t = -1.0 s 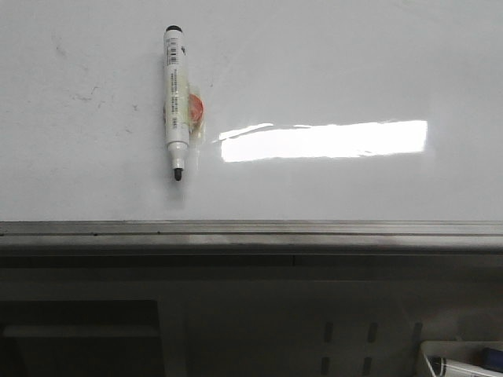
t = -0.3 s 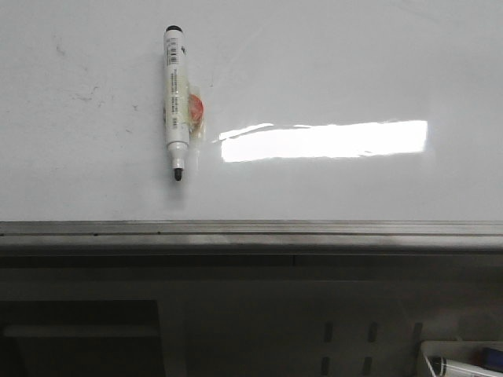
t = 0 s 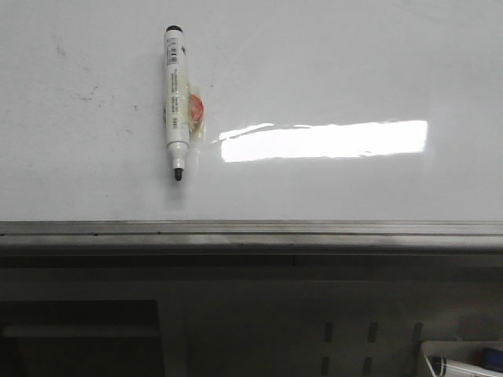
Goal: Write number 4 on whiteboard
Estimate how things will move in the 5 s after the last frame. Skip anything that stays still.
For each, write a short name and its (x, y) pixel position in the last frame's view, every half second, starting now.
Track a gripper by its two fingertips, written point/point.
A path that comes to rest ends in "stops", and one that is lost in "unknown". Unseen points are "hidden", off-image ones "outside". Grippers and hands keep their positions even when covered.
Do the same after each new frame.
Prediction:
white marker with taped red magnet: (176, 101) (176, 101) (176, 101) (176, 101) (176, 101) (173, 84) (171, 67) (169, 57) (168, 60) (171, 49) (240, 64)
left gripper: outside outside outside (129, 105)/(85, 124) (213, 131)/(167, 147) (183, 141)/(159, 138) (151, 150)/(150, 128) (131, 156)/(146, 122) (132, 156)/(149, 123) (139, 145)/(156, 112) outside
right gripper: outside outside outside outside outside outside outside outside (152, 90)/(170, 63) (168, 85)/(182, 55) (234, 102)/(247, 71)

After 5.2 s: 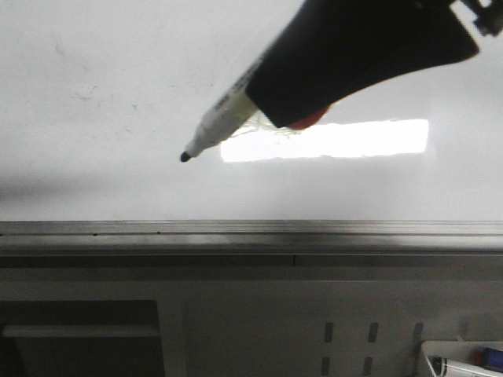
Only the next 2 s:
white marker with taped red magnet: (270, 70) (357, 33) (355, 15) (341, 33) (338, 44)
right gripper: (263, 109)/(275, 79) (343, 55)/(354, 35) (339, 29)/(349, 15) (325, 46)/(335, 30) (321, 58)/(332, 41)

